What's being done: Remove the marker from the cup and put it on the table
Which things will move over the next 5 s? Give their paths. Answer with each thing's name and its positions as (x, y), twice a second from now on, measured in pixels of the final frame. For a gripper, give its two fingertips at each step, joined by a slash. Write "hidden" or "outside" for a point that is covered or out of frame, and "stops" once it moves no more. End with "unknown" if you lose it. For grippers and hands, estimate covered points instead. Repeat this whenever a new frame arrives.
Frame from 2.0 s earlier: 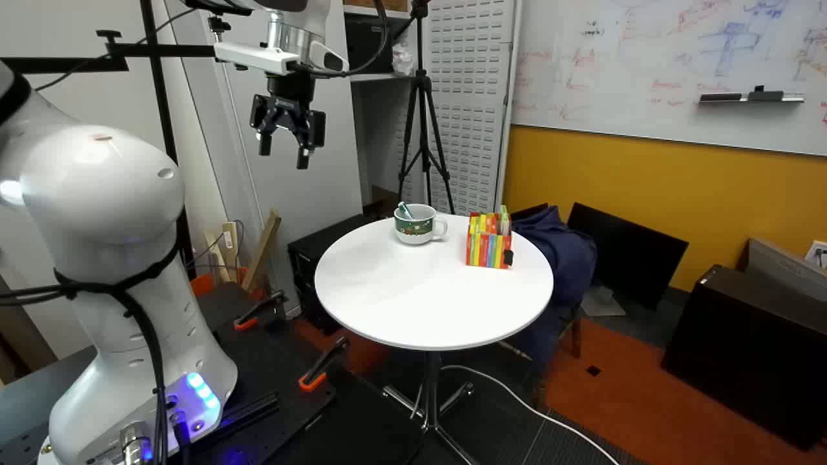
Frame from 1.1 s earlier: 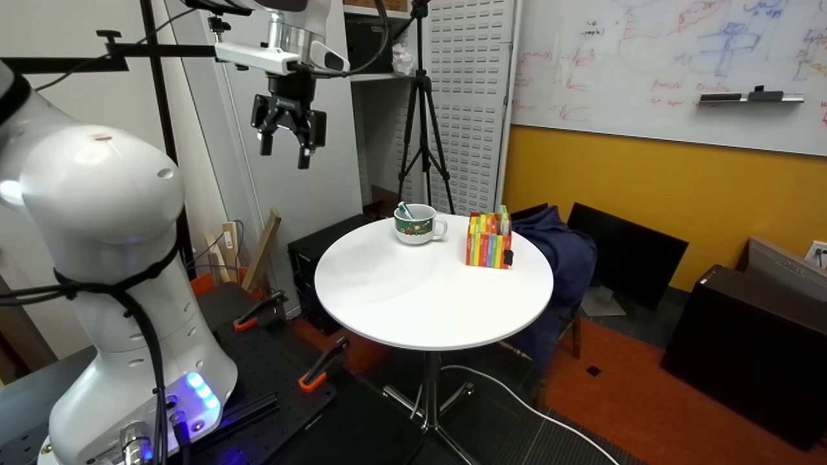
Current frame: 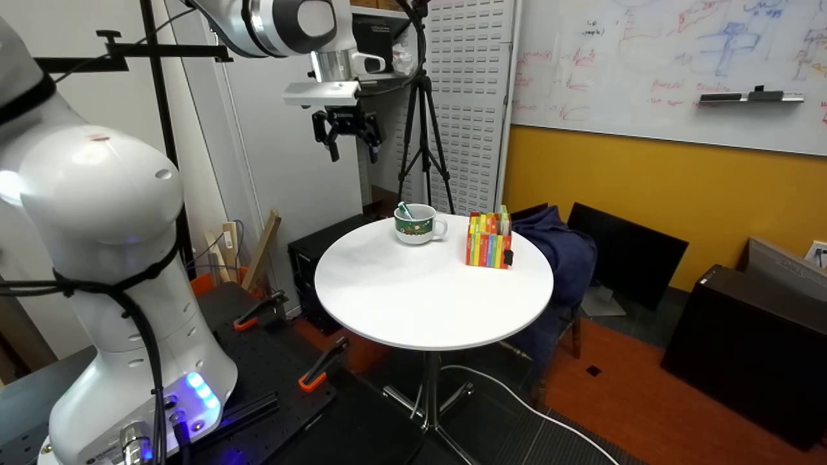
gripper: (374, 161)/(338, 160) (391, 161)/(353, 165) (405, 153)/(369, 164) (415, 151)/(385, 164) (416, 160)/(395, 173) (417, 168)/(399, 181) (416, 168)/(399, 181) (422, 173)/(405, 187) (428, 179)/(413, 194) (424, 186)/(412, 198) (421, 195)/(410, 206)

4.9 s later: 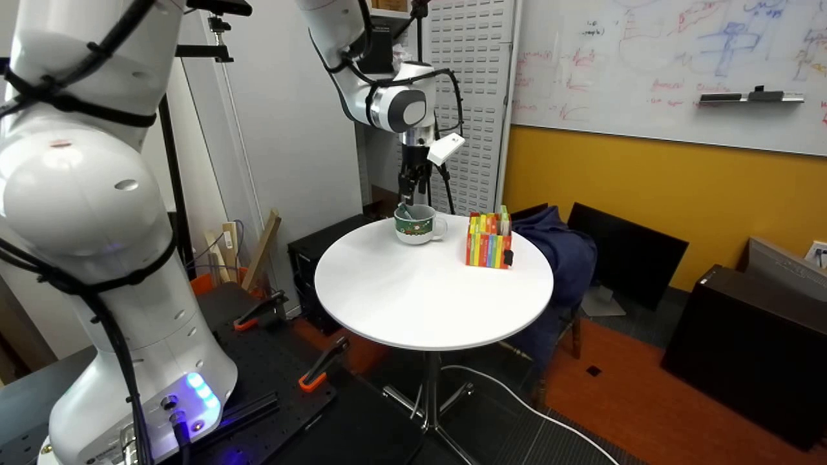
gripper: (422, 193)/(410, 204) (420, 199)/(409, 209) (419, 200)/(410, 209) (418, 205)/(409, 213) (417, 210)/(408, 216) (416, 210)/(408, 216) (412, 213)/(408, 215) (411, 212)/(408, 215) (403, 208)/(400, 211) (397, 202)/(394, 205) (397, 199)/(394, 202)

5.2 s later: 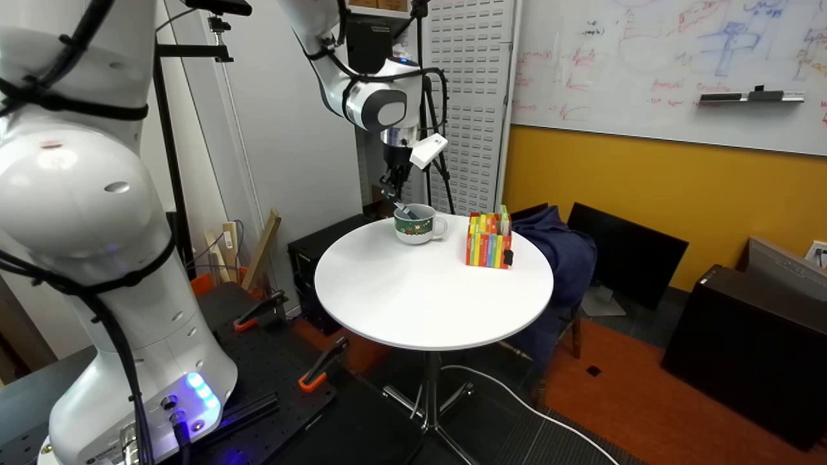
teal and white marker: (399, 204) (400, 202) (395, 198) (393, 194) (399, 205) (404, 223) (410, 240) (414, 256) (415, 264) (416, 270) (416, 275)
gripper: (397, 197)/(394, 201) (396, 194)/(393, 198) (391, 187)/(387, 192) (389, 182)/(383, 186) (396, 191)/(389, 194) (402, 207)/(395, 209) (412, 225)/(405, 226) (418, 241)/(411, 242) (423, 248)/(413, 248) (435, 243)/(405, 240) (437, 239)/(402, 236)

